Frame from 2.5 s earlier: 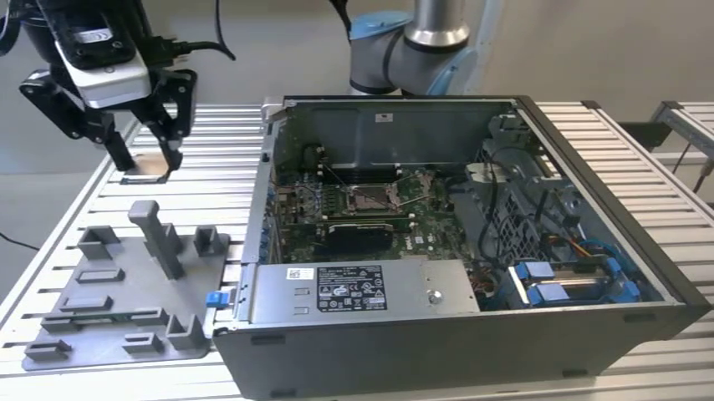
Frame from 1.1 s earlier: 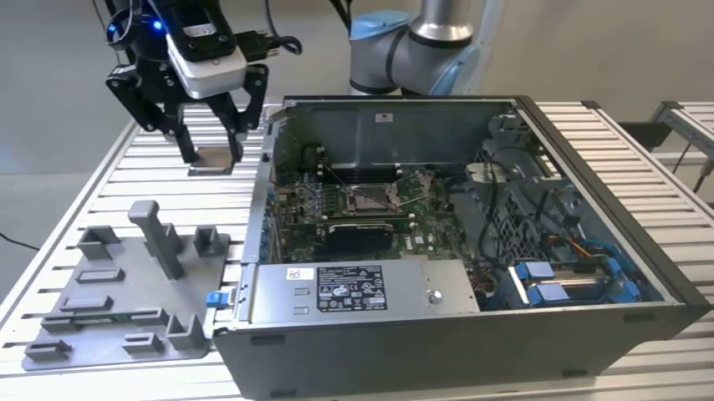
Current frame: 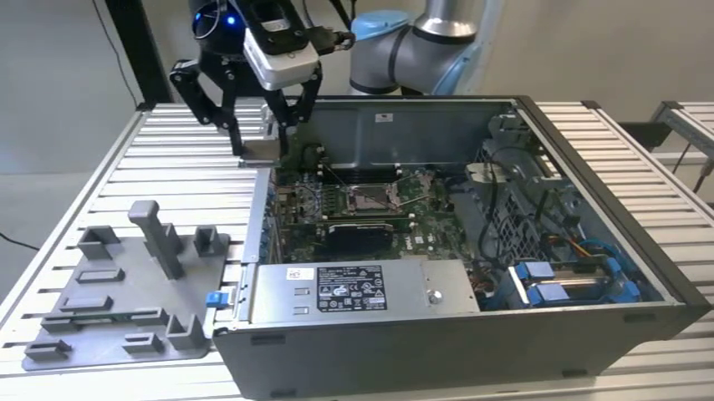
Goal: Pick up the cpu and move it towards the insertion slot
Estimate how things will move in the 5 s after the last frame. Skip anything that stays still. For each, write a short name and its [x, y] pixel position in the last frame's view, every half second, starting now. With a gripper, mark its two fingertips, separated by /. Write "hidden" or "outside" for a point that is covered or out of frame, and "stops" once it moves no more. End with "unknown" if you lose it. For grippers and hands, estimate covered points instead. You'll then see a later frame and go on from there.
square silver CPU: [260, 154] [277, 151] [299, 149] [322, 146] [340, 144] [349, 143] [351, 143] [354, 142] [364, 142] [374, 142] [380, 140]
gripper: [269, 151]/[269, 151] [289, 148]/[289, 148] [309, 146]/[309, 146] [328, 143]/[328, 143] [346, 141]/[346, 141] [356, 140]/[356, 140] [356, 140]/[356, 140] [357, 140]/[357, 140] [366, 140]/[366, 140] [383, 140]/[383, 140] [385, 139]/[385, 139]

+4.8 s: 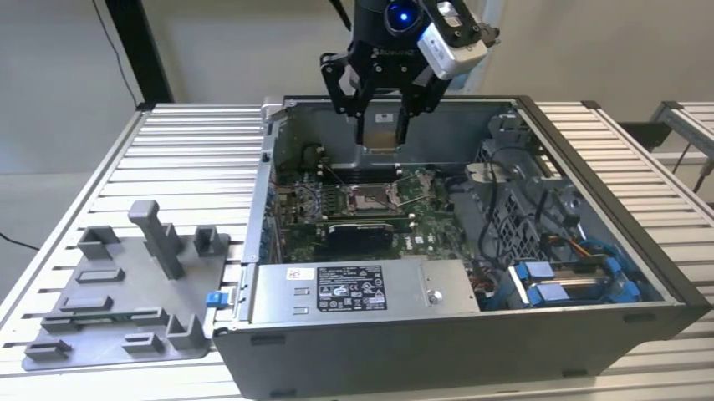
square silver CPU: [380, 143] [379, 135] [377, 126] [375, 117] [373, 109] [370, 104] [369, 99] stops
gripper: [385, 140]/[385, 140] [383, 135]/[383, 135] [381, 126]/[381, 126] [378, 117]/[378, 117] [376, 109]/[376, 109] [375, 104]/[375, 104] [373, 99]/[373, 99] stops

